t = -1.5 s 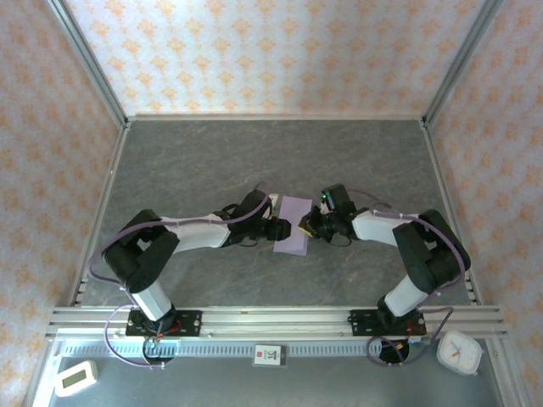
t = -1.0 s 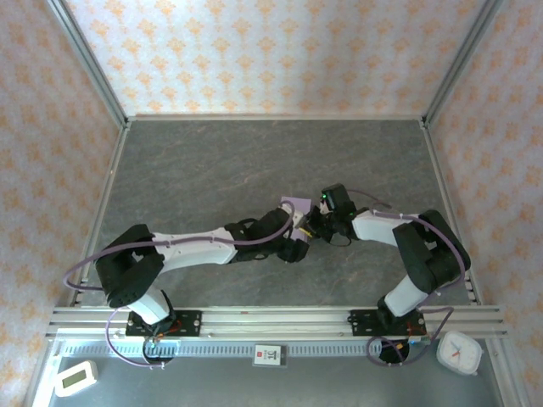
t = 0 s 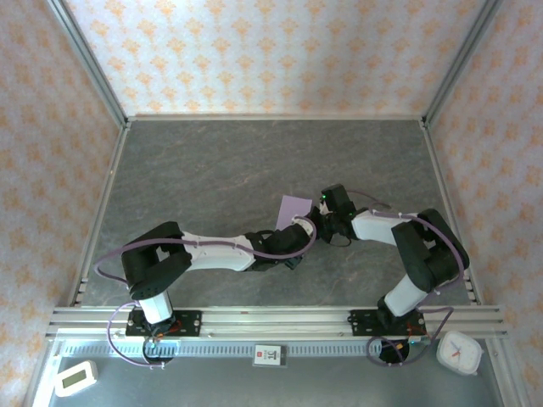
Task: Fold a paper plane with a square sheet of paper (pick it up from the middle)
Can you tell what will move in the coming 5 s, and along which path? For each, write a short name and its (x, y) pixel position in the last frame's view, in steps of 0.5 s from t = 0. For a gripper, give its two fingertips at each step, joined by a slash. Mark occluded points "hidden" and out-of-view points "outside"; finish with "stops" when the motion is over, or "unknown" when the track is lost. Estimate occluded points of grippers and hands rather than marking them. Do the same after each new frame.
robot's left gripper: (295, 243)/(299, 246) (301, 247)/(302, 247) (305, 244)/(305, 244) (305, 244)/(306, 244) (301, 238)/(301, 238) (296, 237)/(297, 237) (292, 235)/(292, 235) stops
robot's right gripper: (299, 228)/(301, 229) (298, 227)/(302, 230) (312, 203)/(316, 207) (301, 210)/(302, 210) stops

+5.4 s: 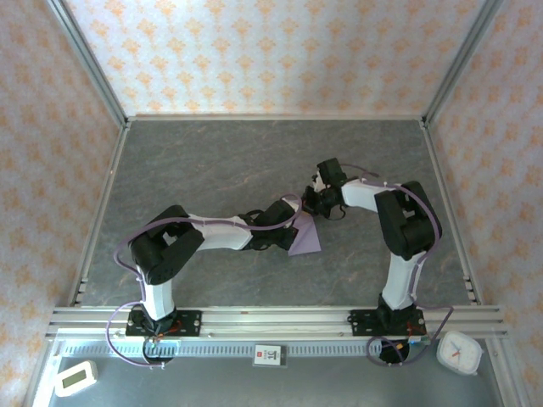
robot's left gripper: (290, 233)/(291, 234) (291, 233)/(291, 233) (291, 232)/(292, 233) (292, 232)/(292, 232) (292, 232)/(292, 232) (292, 232)/(292, 232) (291, 229)/(291, 229) (290, 229)/(290, 229) (290, 229)/(290, 229) (291, 225)/(292, 225) (288, 222)/(290, 224)
robot's right gripper: (299, 210)/(300, 210) (301, 197)/(302, 197) (308, 225)/(308, 225) (305, 233)/(305, 233) (305, 230)/(305, 231) (309, 227)/(309, 227) (309, 227)/(310, 227) (308, 224)/(309, 224) (303, 229)/(303, 229) stops

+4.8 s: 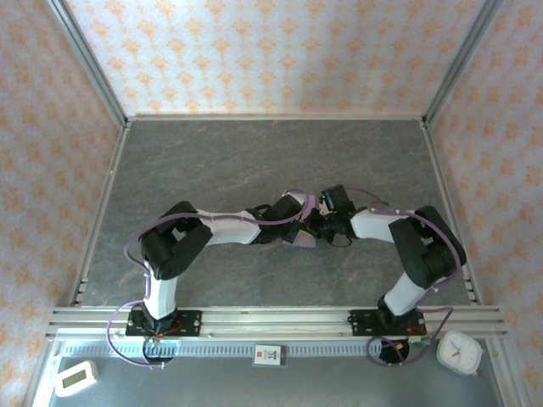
robot's left gripper: (290, 224)/(291, 224) (286, 213)/(290, 215) (300, 241)/(300, 241) (296, 243)/(297, 243) (292, 240)/(292, 240) (290, 240)/(290, 240) (300, 228)/(300, 228) (297, 234)/(297, 234) (291, 240)/(291, 240) stops
robot's right gripper: (302, 230)/(303, 230) (303, 230)/(303, 230) (303, 230)/(303, 230) (303, 230)/(303, 230) (303, 230)/(303, 230) (304, 230)/(304, 230) (304, 230)/(305, 230) (304, 230)/(304, 230) (304, 230)/(304, 230) (300, 217)/(301, 218) (295, 236)/(295, 237)

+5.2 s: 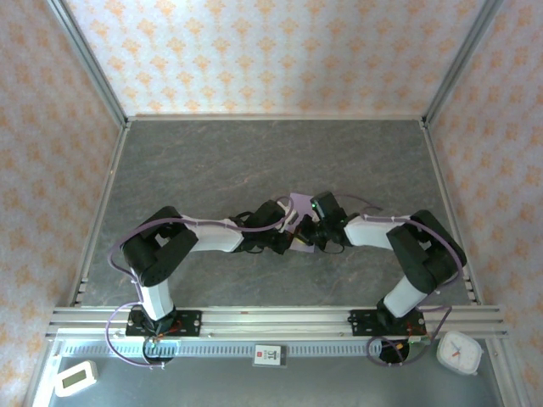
robot's left gripper: (290, 241)/(291, 241) (291, 240)/(291, 241) (291, 240)/(291, 240) (291, 240)/(291, 240) (287, 243)/(287, 243) (278, 247)/(279, 247) (295, 236)/(296, 236) (285, 243)/(285, 243) (296, 223)/(296, 223) (291, 215)/(291, 215) (295, 233)/(296, 233)
robot's right gripper: (295, 236)/(295, 236) (305, 227)/(306, 227) (321, 221)/(321, 221) (311, 218)/(311, 218) (303, 226)/(303, 226) (304, 225)/(305, 225) (304, 225)/(305, 225) (312, 204)/(313, 205) (321, 230)/(322, 230) (321, 240)/(322, 241) (320, 239)/(322, 241)

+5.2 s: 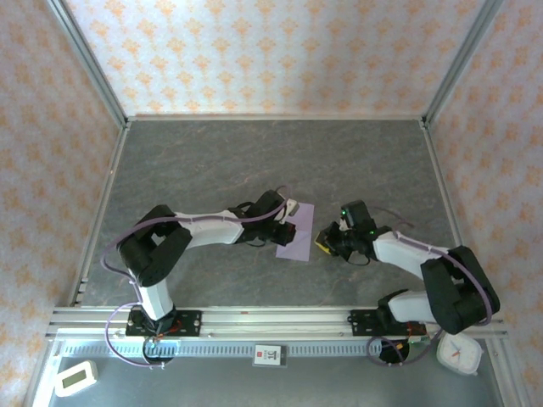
folded purple paper: (296, 231) (296, 231) (296, 230) (294, 227) (293, 224) (295, 218) (301, 206) (313, 186) (343, 197) (309, 220) (307, 222)
robot's left gripper: (293, 235)/(293, 235) (287, 234)/(288, 234) (288, 233)/(288, 233) (287, 233)/(288, 233) (287, 233)/(288, 233) (287, 233)/(287, 233) (287, 234)/(287, 234) (266, 193)/(268, 193) (258, 185)/(260, 184) (244, 178)/(246, 178) (248, 177)/(249, 176)
robot's right gripper: (317, 242)/(320, 245) (310, 242)/(317, 249) (306, 241)/(313, 247) (304, 240)/(311, 246) (291, 217)/(297, 222) (297, 222)/(304, 227) (301, 229)/(301, 230) (319, 186)/(320, 186) (348, 198)/(349, 198) (288, 216)/(302, 215) (321, 210)/(321, 210)

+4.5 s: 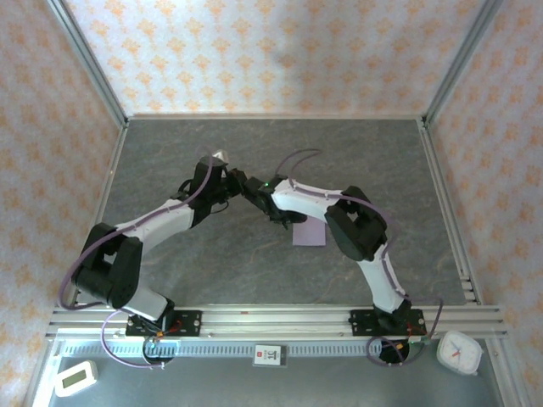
folded purple paper: (309, 220) (307, 222) (304, 224) (301, 227) (296, 231) stops
robot's left gripper: (244, 179)/(246, 178) (247, 176)/(249, 176) (273, 183)/(275, 183) (281, 189)/(283, 188) (285, 205)/(286, 205) (285, 210)/(286, 209) (284, 231)/(286, 231) (289, 242)/(293, 241) (281, 250)/(288, 247) (279, 253)/(288, 250) (285, 250)/(295, 246)
robot's right gripper: (288, 216)/(302, 215) (320, 209)/(321, 209) (312, 226)/(313, 227) (299, 241)/(299, 242) (299, 235)/(300, 235) (307, 253)/(307, 254) (303, 230)/(303, 230) (307, 243)/(308, 243) stops

